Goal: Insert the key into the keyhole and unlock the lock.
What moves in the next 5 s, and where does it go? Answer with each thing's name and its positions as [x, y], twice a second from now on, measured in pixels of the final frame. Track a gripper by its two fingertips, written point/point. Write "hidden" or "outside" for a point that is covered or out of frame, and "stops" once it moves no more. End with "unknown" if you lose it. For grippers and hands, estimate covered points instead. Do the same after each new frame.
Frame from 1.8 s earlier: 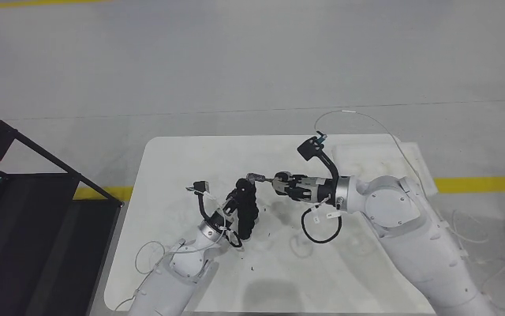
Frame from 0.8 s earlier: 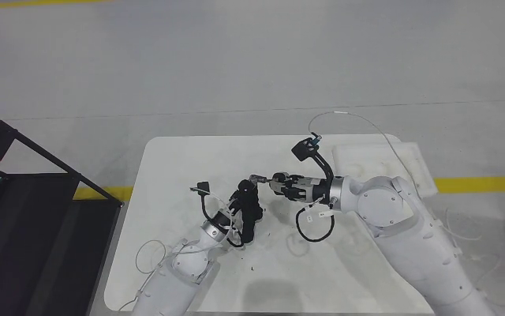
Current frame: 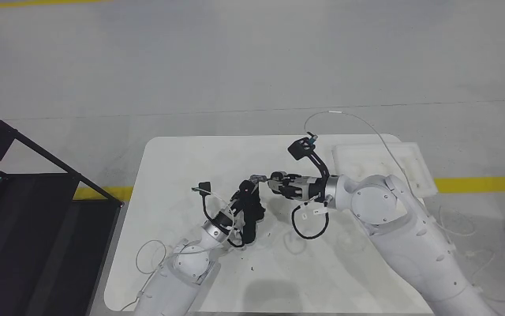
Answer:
black fabric-covered chain lock: [250, 208] [251, 208] [254, 207] [257, 207] [260, 207] [262, 206] stops
right gripper: [267, 182]/[269, 179] [261, 182]/[272, 178] [263, 183]/[283, 178] [265, 184]/[294, 178] [270, 182]/[299, 177] [273, 180]/[298, 177] [269, 179]/[293, 177] [265, 179]/[287, 178] [267, 179]/[289, 178] [272, 180]/[295, 178] [270, 180]/[293, 178]

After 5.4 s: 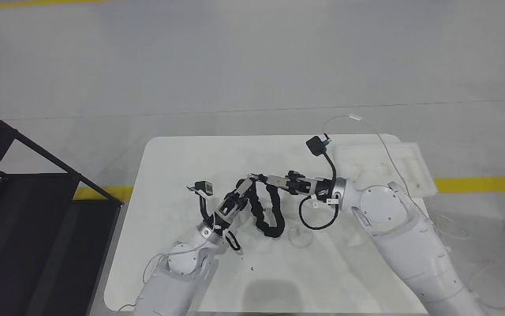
black fabric-covered chain lock: [263, 204] [267, 206] [270, 208] [271, 208] [268, 209] [270, 213] [274, 217] [278, 221] [273, 216] [259, 207] [255, 210]
small metal key: [266, 178] [269, 178] [272, 178] [276, 179] [278, 179] [281, 184] [283, 189] [283, 190] [279, 185] [262, 175] [232, 180]
left gripper: [251, 179]/[248, 186] [256, 182]/[252, 188] [260, 185]/[256, 190] [261, 187]/[257, 192] [260, 188]/[256, 193] [264, 191]/[260, 196] [269, 195]/[264, 199] [272, 199]/[267, 203] [267, 196]/[262, 200] [256, 191]/[251, 193] [249, 192]/[243, 190]
right gripper: [266, 179]/[288, 177] [265, 178]/[286, 175] [264, 179]/[284, 175] [263, 186]/[281, 177] [276, 205]/[294, 185] [275, 200]/[295, 177] [269, 200]/[289, 177] [268, 202]/[289, 177] [279, 195]/[299, 175] [302, 193]/[317, 177] [305, 201]/[319, 185]

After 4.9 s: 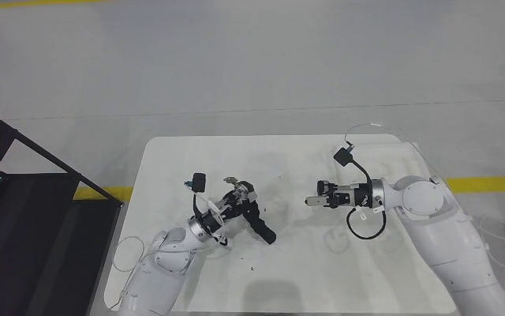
black fabric-covered chain lock: [254, 210] [259, 210] [258, 212] [258, 215] [258, 219] [264, 229] [261, 239] [256, 236] [244, 237] [246, 248] [247, 249]
small metal key: [232, 181] [234, 176] [250, 178] [261, 183] [267, 187] [276, 203] [271, 220] [260, 211] [249, 210] [257, 226] [263, 223]
left gripper: [249, 191]/[242, 190] [251, 195]/[244, 190] [252, 197]/[246, 191] [253, 199]/[248, 192] [256, 201]/[252, 194] [265, 217]/[260, 211] [262, 229]/[259, 222] [252, 221]/[249, 214] [241, 220]/[237, 213] [245, 235]/[242, 228] [247, 232]/[243, 226]
right gripper: [305, 201]/[319, 186] [308, 197]/[319, 181] [309, 196]/[320, 180] [309, 196]/[320, 179] [309, 196]/[320, 179] [309, 196]/[320, 179] [290, 200]/[314, 167] [277, 205]/[306, 161] [277, 219]/[300, 171] [270, 238]/[286, 187] [272, 238]/[284, 187]

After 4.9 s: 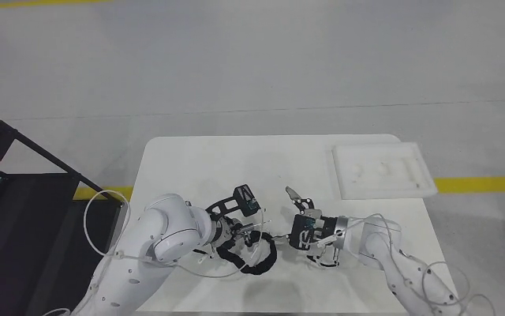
left gripper: [246, 232]/[243, 226] [248, 231]/[245, 224] [249, 229]/[246, 223] [248, 228]/[245, 222] [249, 228]/[246, 221] [249, 221]/[246, 214] stops
right gripper: [271, 237]/[286, 186] [276, 240]/[277, 190] [275, 236]/[270, 199] [267, 220]/[267, 216] [267, 220]/[267, 217] [266, 219]/[266, 216] [264, 217]/[264, 213] stops

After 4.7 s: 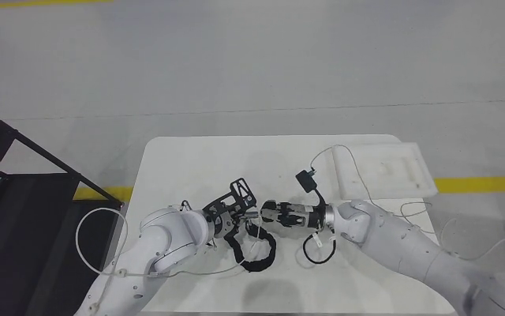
black fabric-covered chain lock: [251, 243] [251, 243] [251, 243] [251, 243] [251, 243] [249, 235] [247, 224] [250, 222] [252, 220] stops
small metal key: [264, 215] [264, 217] [264, 218] [264, 217] [264, 216] [262, 204] [261, 189] [265, 187] [267, 185] [257, 180] [246, 177]
left gripper: [248, 220]/[245, 213] [248, 220]/[245, 213] [248, 220]/[245, 213] [248, 220]/[245, 213] [248, 220]/[245, 213] [246, 210]/[243, 203] [246, 197]/[242, 190] [250, 195]/[246, 188] [252, 192]/[248, 186] [242, 188]/[238, 181] [235, 185]/[227, 175]
right gripper: [261, 216]/[262, 212] [262, 218]/[262, 214] [262, 219]/[263, 215] [263, 218]/[265, 214] [263, 217]/[269, 208] [259, 225]/[275, 201] [254, 235]/[275, 201] [252, 219]/[263, 201] [252, 212]/[256, 203] [262, 213]/[267, 204] [277, 207]/[283, 199]

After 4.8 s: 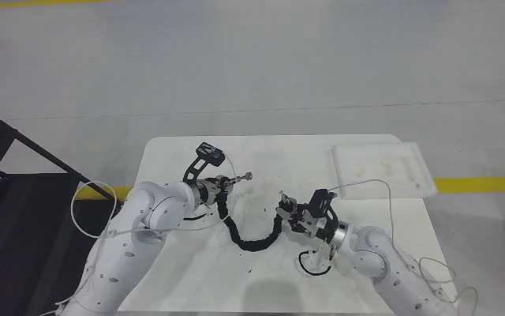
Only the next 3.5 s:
black fabric-covered chain lock: [251, 216] [251, 215] [252, 214] [252, 213] [252, 209] stops
left gripper: [232, 185]/[228, 179] [241, 185]/[225, 171] [249, 184]/[223, 163] [258, 184]/[220, 156] stops
right gripper: [276, 209]/[282, 201] [277, 204]/[284, 196] [278, 198]/[285, 191] [279, 192]/[286, 186] [278, 182]/[284, 174] [273, 175]/[278, 168] [271, 174]/[298, 163] [285, 176]/[317, 162]

